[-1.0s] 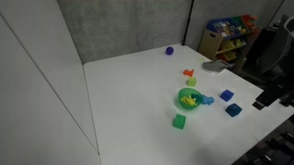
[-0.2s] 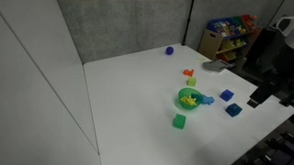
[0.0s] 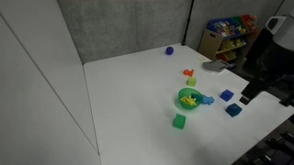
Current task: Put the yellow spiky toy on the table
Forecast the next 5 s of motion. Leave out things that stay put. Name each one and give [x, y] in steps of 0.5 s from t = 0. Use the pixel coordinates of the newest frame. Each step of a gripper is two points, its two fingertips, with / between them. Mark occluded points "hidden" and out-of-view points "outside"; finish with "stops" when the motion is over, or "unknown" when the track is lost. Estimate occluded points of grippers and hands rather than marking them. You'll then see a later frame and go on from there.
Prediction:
yellow spiky toy: [191, 101] [191, 101] [191, 101] [191, 101] [191, 101] [191, 101] [191, 101] [191, 101] [192, 101] [192, 99] [195, 88]
gripper: [261, 90]/[244, 102] [233, 84]/[217, 93] [209, 80]/[193, 85] [195, 83]/[181, 86] [196, 88]/[183, 90] [200, 93]/[187, 96] [201, 97]/[188, 100] [197, 99]/[188, 100] [194, 100]/[192, 101] [194, 98]/[192, 99] [196, 83]/[194, 83]

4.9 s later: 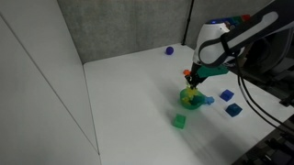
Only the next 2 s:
yellow spiky toy: [192, 92] [203, 76] [194, 81] [187, 86] [187, 85]
gripper: [194, 88]/[192, 88] [206, 72]/[204, 73] [221, 60]/[210, 60] [237, 53]/[220, 52] [261, 44]/[243, 46]

